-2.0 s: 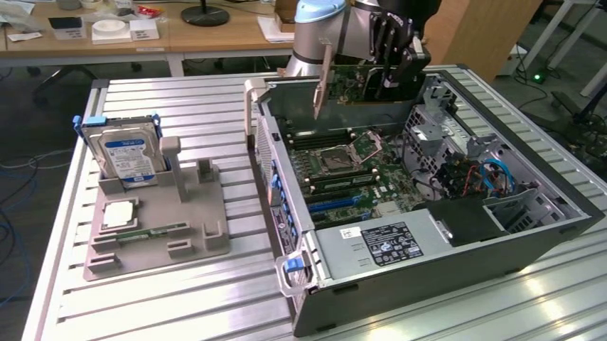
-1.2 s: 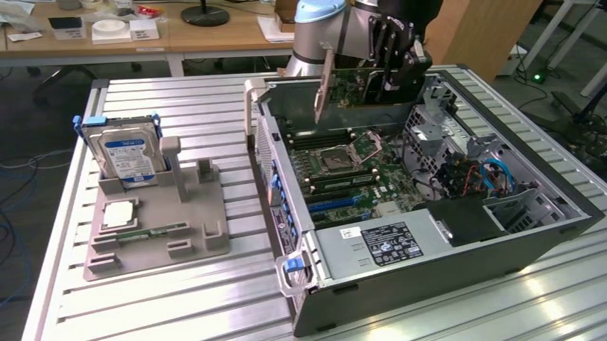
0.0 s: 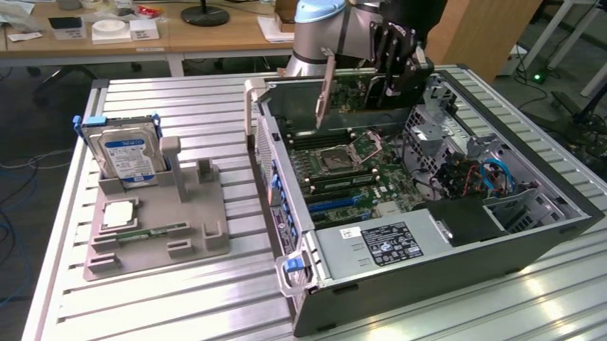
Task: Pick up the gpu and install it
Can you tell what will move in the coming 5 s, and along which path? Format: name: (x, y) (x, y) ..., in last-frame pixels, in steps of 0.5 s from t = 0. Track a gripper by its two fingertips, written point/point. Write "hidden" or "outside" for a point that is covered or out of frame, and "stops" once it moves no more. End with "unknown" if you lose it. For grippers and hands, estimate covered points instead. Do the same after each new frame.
green graphics card with metal bracket: (371, 92) (371, 93) (372, 95) (372, 98) (371, 100) (371, 103) (371, 104) (370, 105) stops
gripper: (379, 98)/(384, 105) (379, 100)/(384, 107) (379, 102)/(384, 109) (380, 104)/(385, 112) (379, 106)/(384, 113) (379, 108)/(383, 116) (378, 110)/(383, 118) stops

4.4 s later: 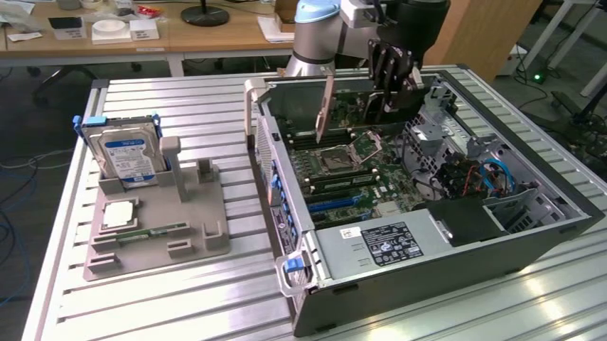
green graphics card with metal bracket: (370, 107) (369, 109) (369, 110) (368, 112) (366, 114) (365, 118) (363, 122) (362, 126) (361, 129) (360, 132) (359, 135)
gripper: (377, 113)/(382, 120) (377, 113)/(382, 121) (377, 115)/(381, 123) (376, 116)/(381, 124) (374, 119)/(379, 126) (373, 121)/(378, 128) (371, 125)/(376, 133) (370, 129)/(374, 137) (368, 134)/(372, 141) (366, 137)/(370, 145) (366, 139)/(370, 147)

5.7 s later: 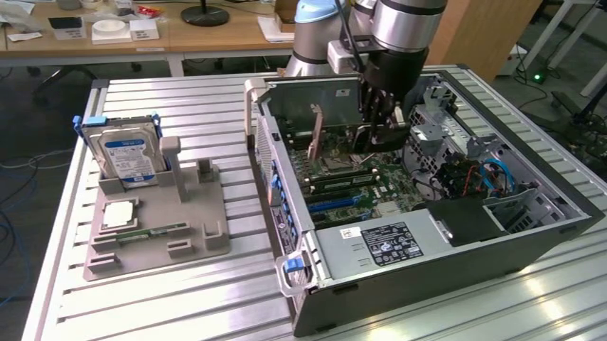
green graphics card with metal bracket: (358, 139) (357, 142) (356, 145) (354, 148) (352, 151) (350, 154) (349, 158) (348, 161) (347, 164) (346, 169) (345, 171)
gripper: (367, 142)/(371, 150) (366, 145)/(370, 152) (365, 148)/(369, 155) (364, 151)/(368, 159) (360, 153)/(364, 161) (361, 157)/(365, 165) (360, 161)/(364, 169) (357, 165)/(361, 173) (354, 168)/(358, 176) (353, 172)/(357, 180) (353, 174)/(356, 182)

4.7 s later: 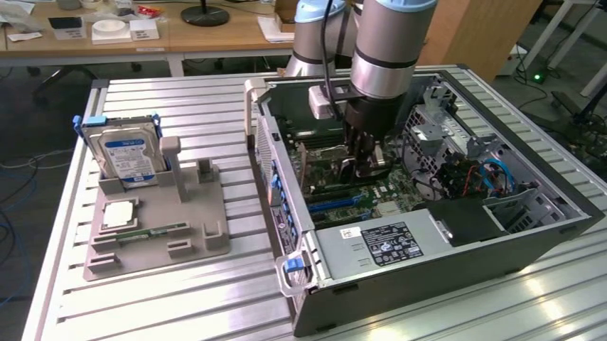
green graphics card with metal bracket: (345, 170) (345, 171) (345, 173) (344, 174) (343, 177) (341, 179) (340, 181) (337, 183) (336, 185) stops
gripper: (353, 173)/(356, 181) (353, 174)/(356, 182) (352, 174)/(355, 182) (353, 177)/(356, 186) (352, 180)/(355, 188) (350, 182)/(353, 190) (349, 184)/(352, 192) (347, 186)/(351, 194) (346, 187)/(350, 196) stops

